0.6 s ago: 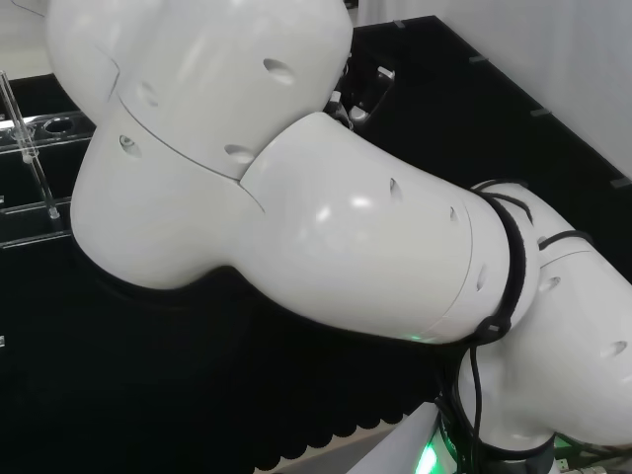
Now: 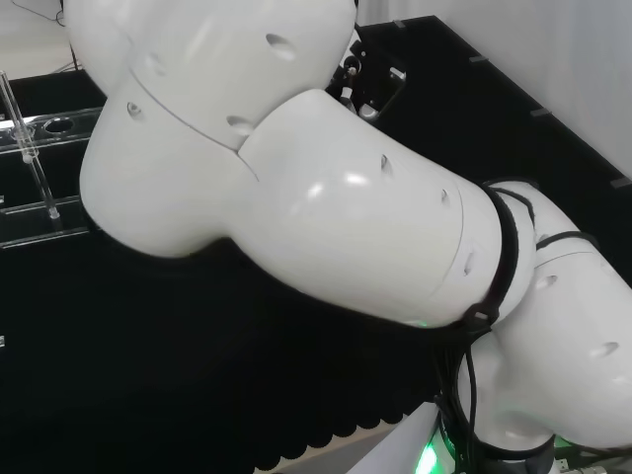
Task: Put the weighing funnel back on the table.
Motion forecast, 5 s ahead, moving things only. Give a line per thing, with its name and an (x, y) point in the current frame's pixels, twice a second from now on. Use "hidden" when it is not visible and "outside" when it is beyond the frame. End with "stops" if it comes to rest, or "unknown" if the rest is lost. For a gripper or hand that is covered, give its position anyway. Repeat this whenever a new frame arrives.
robot's hand: (345, 128) (351, 139) (353, 152) (355, 163) (359, 169) (361, 172) (362, 175) (360, 179) (356, 183) (355, 184) (351, 172)

